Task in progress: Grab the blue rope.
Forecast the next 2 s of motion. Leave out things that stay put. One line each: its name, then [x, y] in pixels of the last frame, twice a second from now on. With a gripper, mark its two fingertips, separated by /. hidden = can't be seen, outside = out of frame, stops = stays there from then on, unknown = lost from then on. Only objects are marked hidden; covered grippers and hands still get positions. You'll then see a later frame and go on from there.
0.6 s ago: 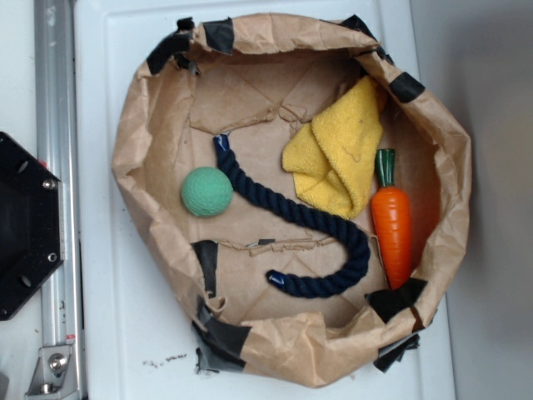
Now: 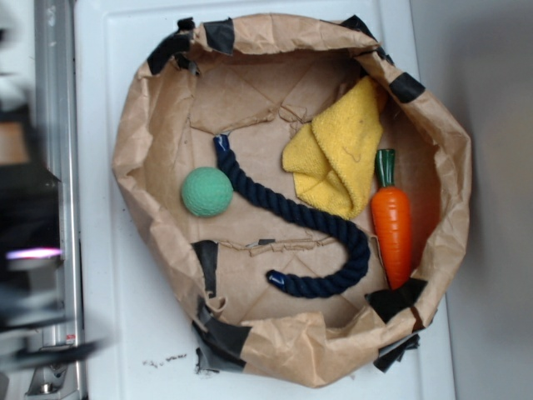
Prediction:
green ball: [207, 192] [207, 192] [207, 192] hidden [198, 213]
black robot gripper: outside [271, 196]/[279, 129] [293, 223]/[307, 175] [307, 236]/[321, 202] [315, 231]/[323, 208]

